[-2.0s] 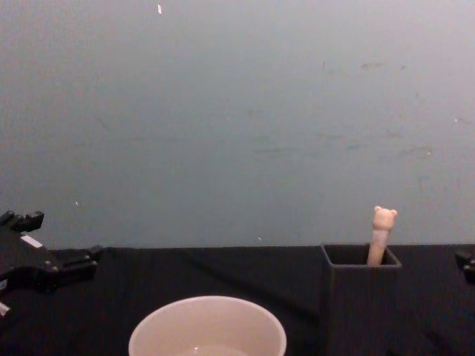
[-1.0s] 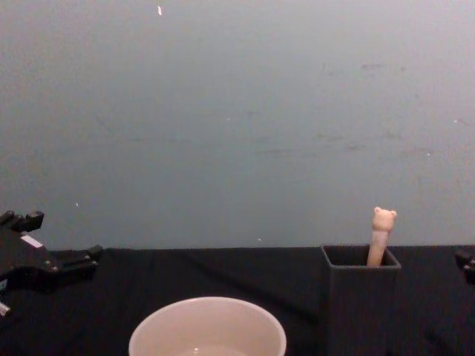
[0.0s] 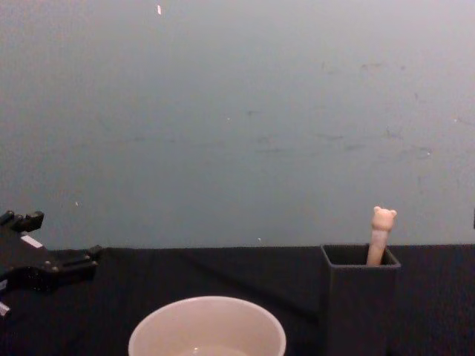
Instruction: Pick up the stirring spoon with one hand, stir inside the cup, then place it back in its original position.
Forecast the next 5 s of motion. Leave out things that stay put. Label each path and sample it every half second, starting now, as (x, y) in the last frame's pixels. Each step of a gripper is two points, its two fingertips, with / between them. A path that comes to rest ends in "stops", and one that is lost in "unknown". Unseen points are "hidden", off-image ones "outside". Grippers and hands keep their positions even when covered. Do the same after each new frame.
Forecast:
spoon with bear-shaped handle: (368, 289) (368, 289) (368, 289) (368, 289) (368, 289) (368, 289) (370, 288) (373, 287) (373, 281) (373, 249) (370, 201)
robot's right gripper: outside (425, 230)/(468, 208) (371, 237)/(414, 220) (357, 233)/(400, 219) (357, 232)/(400, 219) (361, 230)/(395, 219) (373, 227)/(386, 223) (376, 226)/(385, 223) (375, 221)/(384, 219) (382, 185)/(391, 184) (391, 127)/(400, 127)

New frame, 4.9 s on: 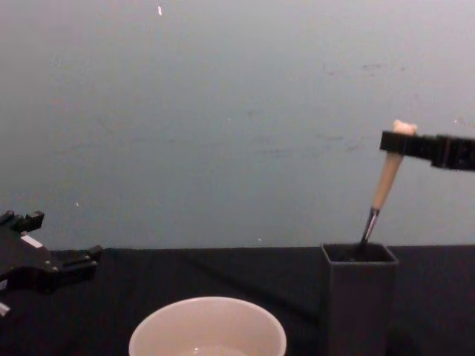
spoon with bear-shaped handle: (376, 207) (346, 178) (304, 172) (250, 245) (218, 297) (196, 302) (220, 282) (253, 298) (217, 322) (189, 303) (219, 285)
robot's right gripper: (389, 140)/(398, 141) (387, 81)/(396, 83) (317, 99)/(327, 101) (256, 173)/(267, 171) (218, 227)/(230, 223) (188, 232)/(200, 227) (220, 214)/(231, 211) (257, 225)/(267, 221) (224, 248)/(235, 242) (183, 227)/(195, 223) (216, 215)/(228, 211)

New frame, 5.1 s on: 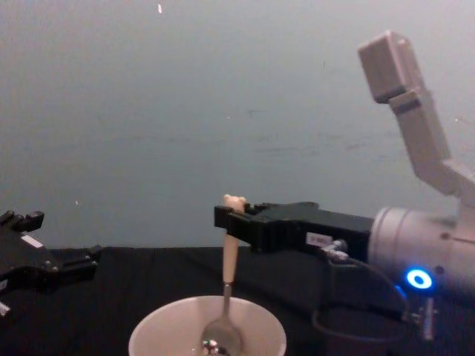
spoon with bear-shaped handle: (228, 282) (222, 305) (222, 298) (226, 272) (248, 294) (221, 312) (221, 315) (232, 316) (242, 317) (219, 299) (195, 282)
robot's right gripper: (223, 215)/(234, 212) (231, 230)/(242, 225) (191, 230)/(203, 225) (209, 199)/(220, 195) (247, 221)/(258, 216) (216, 240)/(227, 234) (189, 225)/(201, 220) (224, 215)/(236, 211) (232, 241)/(243, 236) (187, 234)/(200, 229) (187, 212)/(199, 209)

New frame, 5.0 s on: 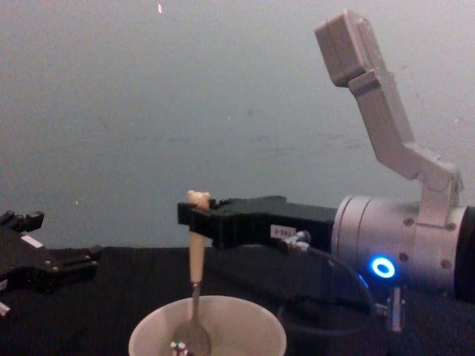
spoon with bear-shaped handle: (195, 282) (235, 299) (240, 286) (269, 211) (338, 171) (388, 157) (381, 202) (377, 244) (376, 260) (375, 277) (371, 286)
robot's right gripper: (187, 212)/(199, 209) (225, 231)/(237, 226) (235, 211)/(247, 208) (276, 141)/(287, 143) (357, 86)/(366, 92) (407, 90)/(417, 95) (395, 137)/(404, 140) (384, 178)/(394, 180) (380, 203)/(390, 204) (378, 218)/(388, 219) (378, 219)/(388, 220)

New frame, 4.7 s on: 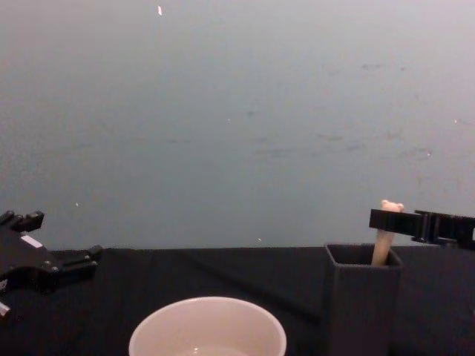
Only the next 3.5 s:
spoon with bear-shaped handle: (374, 283) (370, 287) (368, 289) stops
robot's right gripper: (378, 220)/(388, 221) (378, 218)/(388, 219) (365, 216)/(395, 219) (360, 200)/(407, 204) (432, 151)/outside (446, 274)/outside stops

